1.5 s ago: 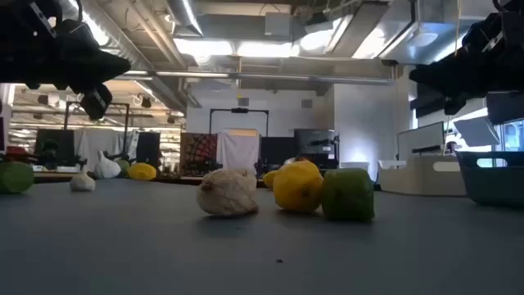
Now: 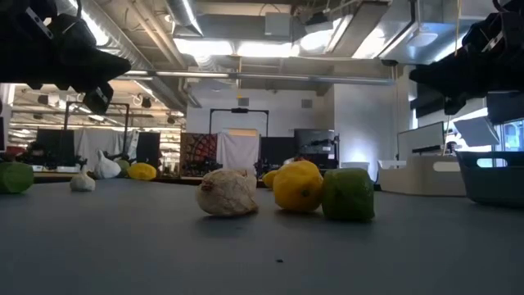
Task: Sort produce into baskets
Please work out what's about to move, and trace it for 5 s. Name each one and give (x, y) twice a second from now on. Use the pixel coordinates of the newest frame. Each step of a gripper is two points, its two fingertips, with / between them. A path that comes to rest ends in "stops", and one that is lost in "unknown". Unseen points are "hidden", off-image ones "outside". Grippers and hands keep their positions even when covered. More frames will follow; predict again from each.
robot's left gripper: (128, 66)/(127, 65) (134, 70)/(133, 69) (134, 66)/(134, 65) (136, 64)/(135, 62) (138, 60)/(137, 59) (138, 57)/(137, 56) (141, 61)/(140, 60) (152, 43)/(151, 42) (203, 30)/(203, 29) (244, 39)/(244, 38) (243, 82)/(245, 62)
robot's right gripper: (410, 80)/(410, 81) (411, 78)/(411, 78) (413, 77)/(413, 78) (413, 78)/(413, 78) (407, 88)/(407, 89) (377, 79)/(377, 79) (350, 81)/(350, 81) (348, 73)/(348, 73) (348, 54)/(348, 54) (346, 47)/(346, 47) (341, 60)/(341, 61)

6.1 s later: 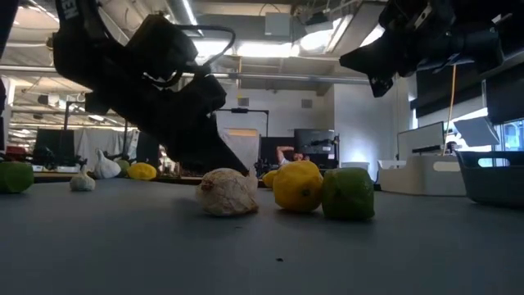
white garlic bulb with pointed stem: (243, 184) (247, 183) (265, 123) (280, 74) (283, 60) (286, 45) (295, 45) (308, 54) (347, 93) (385, 131) hidden
robot's left gripper: (242, 182)/(245, 177) (242, 189)/(244, 188) (269, 109)/(272, 100) (289, 53)/(293, 35) (287, 33)/(291, 14) (287, 34)/(290, 16) (286, 39)/(291, 13) (272, 75)/(281, 54) (257, 132)/(269, 119) (256, 142)/(269, 130) (256, 142)/(269, 130)
robot's right gripper: (340, 61)/(340, 61) (339, 70)/(339, 70) (340, 68)/(339, 71) (346, 24)/(335, 39) (299, 18)/(298, 28) (281, 17)/(285, 23) (283, 32)/(285, 34) (304, 43)/(307, 42) (339, 88)/(343, 83) (376, 129)/(382, 125) (398, 157)/(405, 154)

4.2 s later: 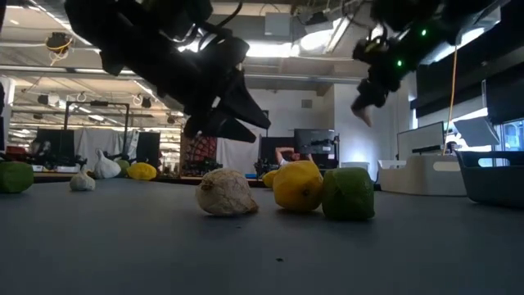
white garlic bulb with pointed stem: (362, 112) (401, 143) hidden hidden hidden hidden hidden hidden hidden hidden hidden
round papery garlic bulb: (226, 193) (226, 193) (226, 193) (226, 193) (226, 193) (227, 193) (232, 193) (236, 193) (244, 123) (251, 35) hidden
robot's left gripper: (256, 140)/(269, 127) (256, 142)/(269, 130) (256, 142)/(269, 130) (256, 142)/(269, 130) (260, 142)/(268, 125) (235, 143)/(228, 126) (238, 178)/(226, 171) (237, 194)/(229, 188) (232, 150)/(227, 144) (251, 37)/(249, 25) outside
robot's right gripper: (354, 108)/(358, 103) (389, 142)/(395, 139) (398, 163)/(406, 159) (390, 154)/(400, 150) (356, 103)/(360, 110) (361, 90)/(358, 99) (361, 89)/(358, 97) (359, 89)/(357, 96) (352, 83)/(352, 92) (349, 30)/(339, 53) outside/(313, 26)

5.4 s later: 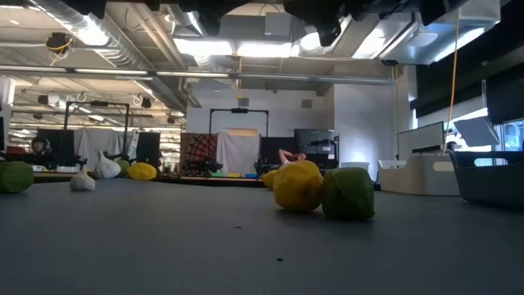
round papery garlic bulb: hidden (269, 1) (283, 23) (297, 46) (312, 69) (346, 96) (380, 124) hidden hidden hidden hidden
robot's left gripper: outside outside outside (268, 9)/outside (264, 25)/(261, 4) (263, 30)/(262, 9) stops
robot's right gripper: outside/(286, 6) outside outside (290, 10)/(289, 12) (324, 60)/(324, 61) (354, 97)/(355, 97) (384, 117)/(385, 116) (401, 129)/(402, 129) (411, 155)/(412, 155) (413, 160)/(414, 160) (412, 161)/(415, 159)

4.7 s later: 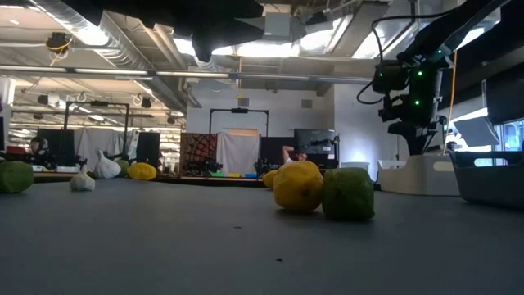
yellow lemon: (298, 186) (298, 186) (298, 186) (298, 186) (298, 186) (298, 186) (297, 186) (295, 186) (296, 166) (317, 82) (330, 44)
robot's left gripper: (263, 33)/(262, 13) (263, 33)/(262, 13) (263, 33)/(263, 12) (268, 73)/(270, 54) (297, 85)/(300, 52) (296, 117)/(288, 105) (307, 160)/(290, 157) (307, 184)/(295, 180) (304, 168)/(298, 164) (322, 72)/(324, 61) (331, 31)/(336, 14)
robot's right gripper: (413, 160)/(414, 160) (411, 161)/(417, 158) (410, 155)/(419, 151) (381, 124)/(385, 131) (371, 114)/(372, 122) (372, 112)/(371, 120) (372, 112)/(371, 120) (372, 112)/(372, 120) (379, 84)/(373, 99) (383, 42)/(371, 63) (360, 0)/(347, 19)

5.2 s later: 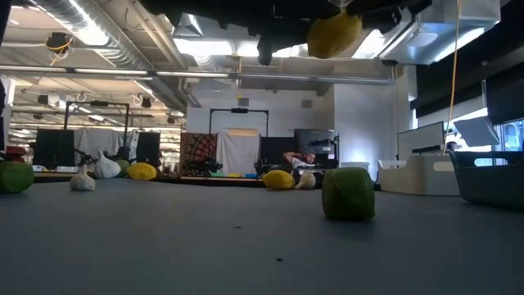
yellow lemon: (334, 34) (333, 36) (336, 26) (355, 35) (378, 49) (403, 67) (438, 101) (473, 135) (497, 165) (496, 174) hidden
robot's left gripper: (332, 28)/(337, 11) (331, 29)/(337, 11) (334, 17)/outside (334, 20)/(339, 1) (328, 39)/(336, 14) (316, 63)/(323, 39) stops
robot's right gripper: (345, 16)/(338, 31) (339, 17)/(333, 39) (337, 25)/(334, 45) (328, 24)/(326, 39) (340, 38)/(336, 49) (413, 70)/(406, 78) (485, 114)/(481, 114) (486, 150)/(487, 148) (491, 176)/(491, 173) (484, 181)/(485, 177) (478, 166)/(479, 163)

